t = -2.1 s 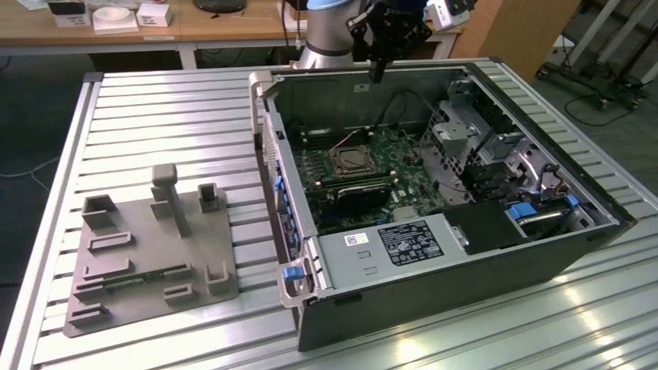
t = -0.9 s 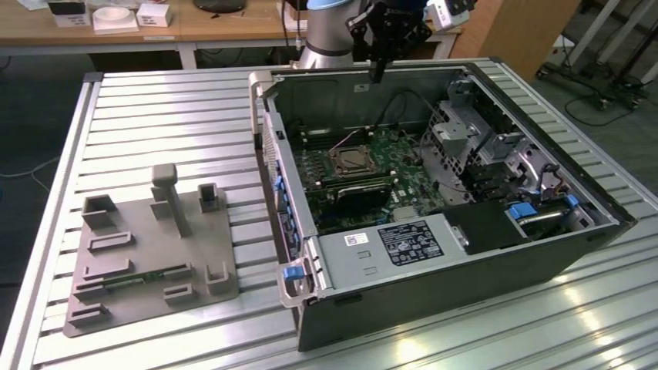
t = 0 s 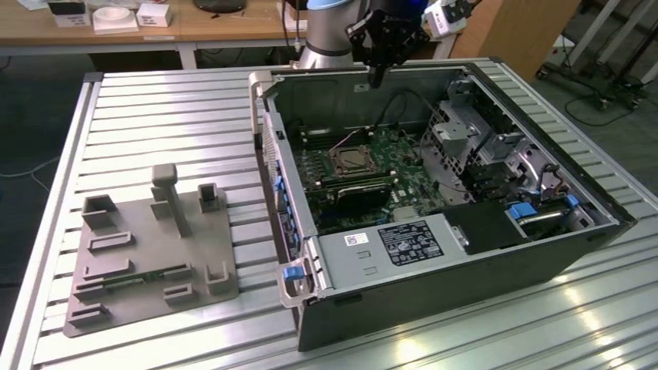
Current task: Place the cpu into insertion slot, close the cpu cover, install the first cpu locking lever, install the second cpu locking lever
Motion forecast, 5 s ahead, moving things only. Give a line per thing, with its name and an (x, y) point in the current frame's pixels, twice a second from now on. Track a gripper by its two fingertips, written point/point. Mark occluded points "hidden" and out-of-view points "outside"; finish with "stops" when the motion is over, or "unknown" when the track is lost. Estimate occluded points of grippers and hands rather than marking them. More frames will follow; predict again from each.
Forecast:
gripper: (373, 90)/(373, 90) (370, 93)/(370, 93) (370, 93)/(370, 93) (369, 93)/(369, 93) (369, 93)/(369, 93) (369, 93)/(369, 93) (368, 95)/(368, 95) (367, 100)/(367, 100) (364, 104)/(364, 104) (357, 109)/(357, 109) (355, 112)/(354, 112)

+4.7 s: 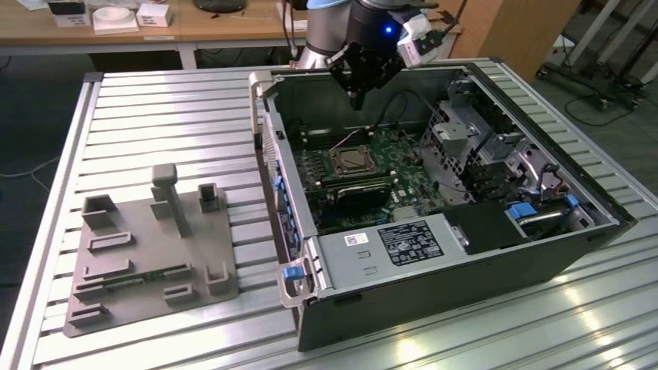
gripper: (356, 110)/(355, 110) (354, 113)/(354, 113) (352, 115)/(352, 115) (351, 118)/(350, 118) (349, 121)/(349, 121) (348, 124)/(348, 124) (347, 127)/(347, 127) (345, 129)/(345, 129) (344, 131)/(344, 131) (343, 133)/(342, 133) (342, 136)/(342, 136)

